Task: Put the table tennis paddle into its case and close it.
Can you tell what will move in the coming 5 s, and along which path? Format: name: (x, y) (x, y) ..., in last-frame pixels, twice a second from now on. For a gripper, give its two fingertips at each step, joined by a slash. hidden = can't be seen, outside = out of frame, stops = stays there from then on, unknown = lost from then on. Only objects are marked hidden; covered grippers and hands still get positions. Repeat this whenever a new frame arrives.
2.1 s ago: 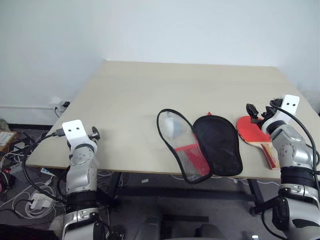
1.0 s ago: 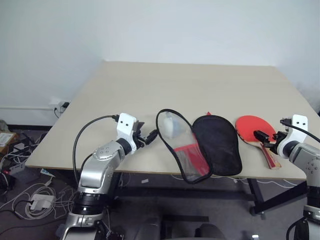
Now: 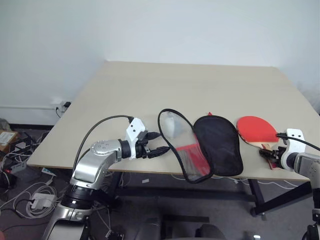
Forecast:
red table tennis paddle: (258, 138) (247, 139) (233, 139) (219, 140) (220, 140) (220, 140) (220, 140) (220, 140) (220, 139) (221, 141) (220, 146)
red and black paddle case: (201, 146) (202, 146) (203, 145) (205, 145) (212, 142) (220, 141) (220, 145) (220, 144) (221, 144) (221, 145) (221, 151)
left gripper: (170, 148)/(162, 134) (173, 147)/(164, 134) (175, 147)/(166, 134) (177, 147)/(167, 134) (195, 146)/(185, 134) (220, 149)/(210, 140) (213, 155)/(211, 154) (212, 153)/(211, 151) (212, 151)/(210, 149) (211, 150)/(210, 148) (204, 148)/(202, 146)
right gripper: (259, 151)/(266, 149) (250, 152)/(255, 149) (236, 153)/(242, 149) (222, 154)/(228, 149) (229, 109)/(246, 110) (243, 91)/(259, 98) (241, 99)/(257, 106) (242, 101)/(258, 109) (244, 103)/(259, 111) (242, 106)/(258, 114) (231, 115)/(246, 120)

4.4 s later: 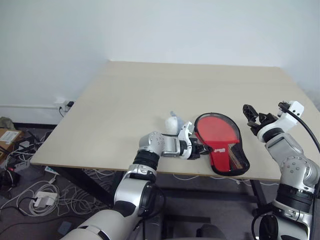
red table tennis paddle: (221, 140) (220, 145) (219, 150) (218, 153) stops
red and black paddle case: (222, 144) (221, 150) (220, 156) (220, 159) stops
white and blue plush keychain: (174, 124) (176, 126) (179, 127) (180, 129) (180, 130) (184, 133) (184, 128) (184, 116) (195, 110) (206, 112) (212, 124)
left gripper: (213, 150)/(211, 148) (205, 148)/(204, 146) (198, 147)/(197, 144) (189, 138)/(187, 136) (183, 130)/(177, 126) (188, 137)/(180, 130) (184, 129)/(178, 125) (184, 116)/(179, 113) (194, 111)/(189, 108) (206, 113)/(200, 109) (214, 125)/(206, 119)
right gripper: (245, 104)/(260, 113) (233, 113)/(249, 119) (221, 122)/(237, 124) (208, 134)/(225, 133) (202, 137)/(219, 135) (202, 138)/(219, 136) (202, 139)/(218, 137) (201, 141)/(216, 138) (202, 144)/(217, 141) (202, 148)/(218, 143) (202, 148)/(218, 143)

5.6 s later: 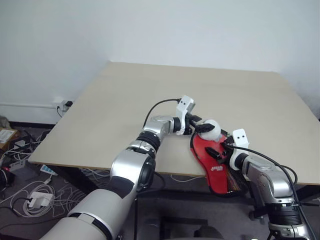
red table tennis paddle: (218, 154) (218, 154) (218, 154) (218, 154) (218, 154) (219, 154) (220, 154) (221, 155) (222, 155) stops
red and black paddle case: (219, 160) (219, 160) (219, 160) (219, 160) (219, 160) (221, 160) (222, 161) (223, 161) (223, 162) stops
white and blue plush keychain: (210, 130) (210, 130) (210, 130) (211, 129) (212, 127) (218, 122) (237, 121) (255, 136) (262, 159) (272, 198) (271, 203)
left gripper: (215, 127)/(202, 119) (213, 140)/(202, 129) (215, 159)/(206, 144) (216, 160)/(206, 143) (215, 159)/(206, 143) (217, 158)/(207, 142) (217, 158)/(207, 142) (219, 157)/(208, 142) stops
right gripper: (205, 148)/(221, 143) (210, 138)/(226, 134) (215, 126)/(232, 124) (211, 125)/(225, 123) (211, 128)/(221, 124) (217, 124)/(225, 120) (236, 123)/(243, 118) (255, 138)/(263, 131) (263, 163)/(273, 157) (276, 202)/(284, 190) (272, 209)/(279, 192)

